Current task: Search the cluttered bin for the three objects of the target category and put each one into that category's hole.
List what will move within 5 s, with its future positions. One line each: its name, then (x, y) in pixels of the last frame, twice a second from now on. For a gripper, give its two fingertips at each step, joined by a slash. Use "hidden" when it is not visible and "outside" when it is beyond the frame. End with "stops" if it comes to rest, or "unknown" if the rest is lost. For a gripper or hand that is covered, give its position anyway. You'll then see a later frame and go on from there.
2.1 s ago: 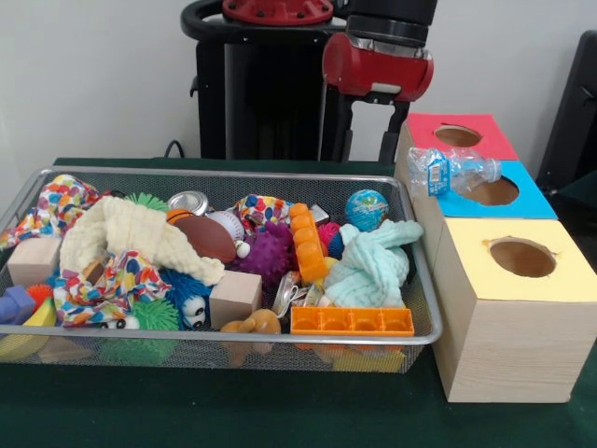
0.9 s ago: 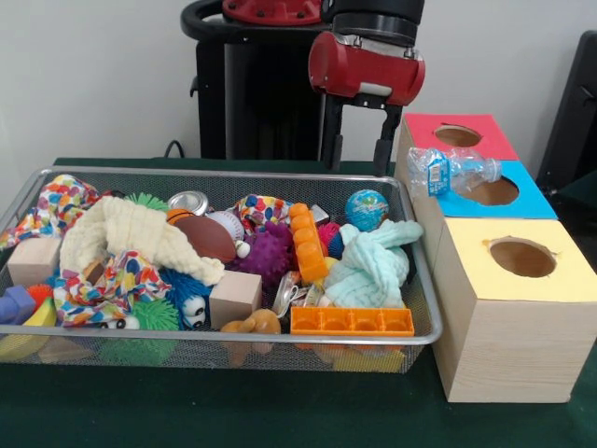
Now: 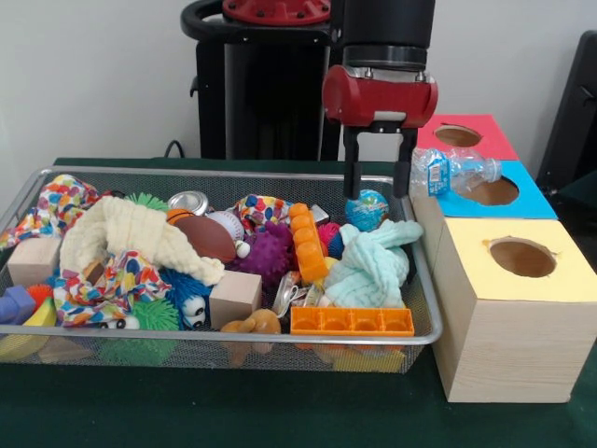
clear plastic bottle: (451, 172) (451, 172) (451, 172) (451, 172) (451, 172) (451, 172) (451, 172) (451, 172) (453, 169) (464, 176) (482, 189)
gripper: (388, 193)/(354, 194) (407, 201)/(373, 204) (409, 205)/(376, 209) (411, 211)/(378, 215) (408, 202)/(376, 209) (404, 178)/(372, 184) (421, 167)/(390, 173) (426, 170)/(397, 178) (430, 172)/(402, 181) (432, 169)/(403, 177) (439, 162)/(412, 170)

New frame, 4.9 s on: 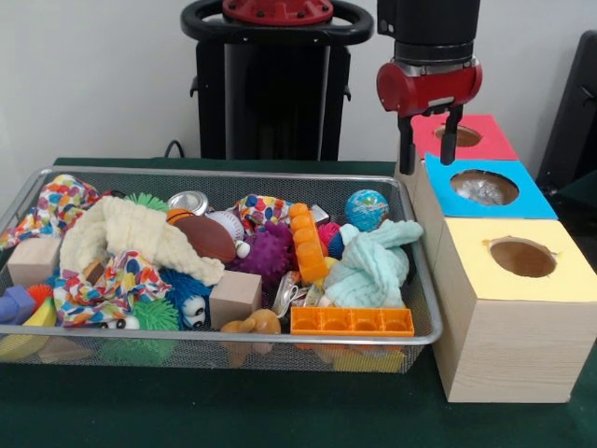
gripper: (439, 163)/(411, 171) (442, 160)/(414, 168) (424, 159)/(398, 166) (372, 142)/(342, 145) (353, 104)/(321, 104) (351, 148)/(319, 150) (346, 173)/(316, 177) (325, 174)/(299, 177) (284, 173)/(257, 174) (201, 173)/(171, 172) (149, 164)/(118, 162)

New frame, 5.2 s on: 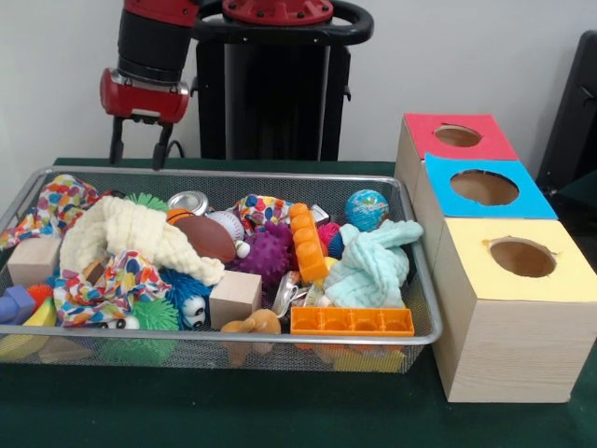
green spiky ball: (144, 218) (144, 218) (144, 218) (144, 218) (144, 218) (144, 218) (144, 218) (145, 219) (151, 221) (154, 222) (160, 226)
polka dot cloth: (52, 211) (52, 211) (52, 211) (52, 211) (49, 212) (41, 213) (38, 212) (40, 212) (46, 211) stops
gripper: (150, 167)/(119, 165) (182, 185)/(152, 183) (196, 197)/(169, 196) (175, 200)/(149, 199) (125, 194)/(97, 192) (112, 207)/(83, 206) (109, 209)/(78, 210) (124, 216)/(108, 217) (134, 222)/(134, 222) (131, 221)/(131, 221) (150, 227)/(150, 227)

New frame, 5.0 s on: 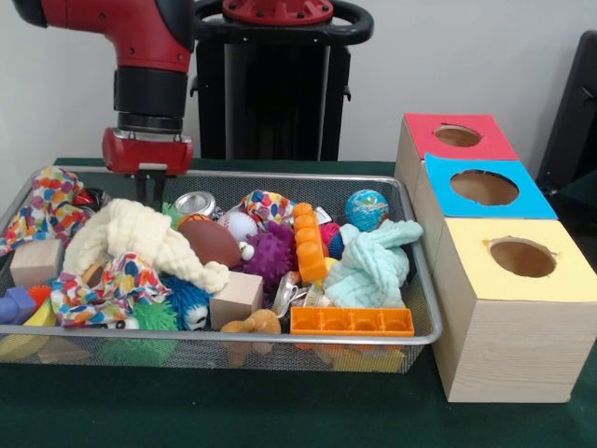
green spiky ball: (160, 226) (178, 227) (209, 251) (216, 257) (214, 242) (211, 225) (215, 219) stops
cream knitted cloth: (140, 245) (155, 256) (151, 273) stops
brown toy football: (209, 244) (221, 251) (253, 273) (260, 277) (253, 274) (229, 263) (223, 260) stops
gripper: (148, 226)/(148, 226) (182, 235)/(182, 235) (193, 233)/(193, 233) (202, 230)/(202, 230) (210, 222)/(210, 222) (204, 187)/(204, 187) (215, 182)/(215, 182) (237, 186)/(237, 186) (233, 190)/(223, 193) (231, 185)/(205, 193) (236, 185)/(207, 193)

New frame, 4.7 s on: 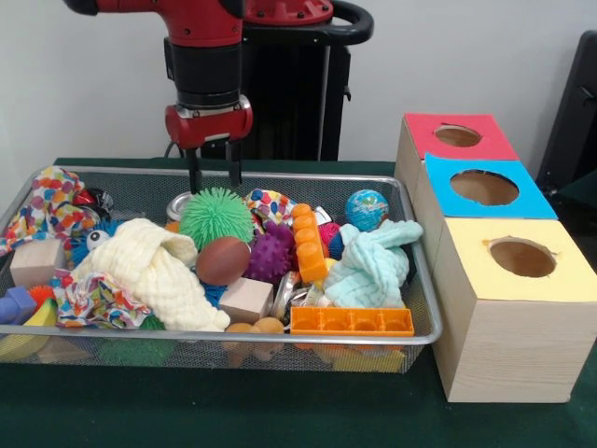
orange building block: (309, 243) (309, 243) (309, 243) (309, 243) (309, 243) (309, 243) (309, 243) (309, 243) (290, 249) (276, 251) (285, 260)
gripper: (231, 185)/(203, 193) (240, 186)/(211, 194) (254, 187)/(225, 196) (295, 186)/(266, 199) (340, 176)/(314, 191) (376, 195)/(348, 210) (397, 201)/(371, 214) (359, 215)/(333, 222) (322, 220)/(293, 224) (299, 226)/(268, 229) (316, 239)/(284, 245)

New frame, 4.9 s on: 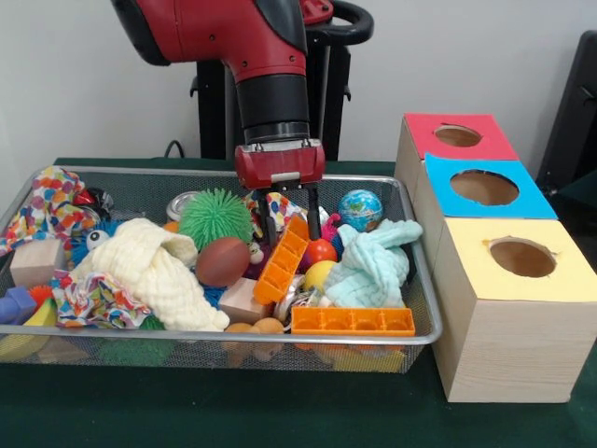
orange building block: (283, 259) (294, 264) (296, 265) (300, 267) (311, 268) (315, 266) (316, 265) (316, 265) (316, 265) (314, 266) (298, 266)
blue globe ball: (360, 210) (365, 209) (366, 209) (365, 210) (365, 210) (365, 211) (366, 210) (373, 200) (369, 199) (345, 204) (342, 205)
gripper: (307, 236)/(275, 241) (324, 242)/(293, 248) (327, 241)/(296, 248) (333, 242)/(301, 249) (324, 243)/(324, 243) (363, 243)/(363, 243) (350, 237)/(350, 237) (355, 229)/(339, 235) (362, 228)/(337, 238) (353, 232)/(325, 241) (376, 235)/(345, 246)

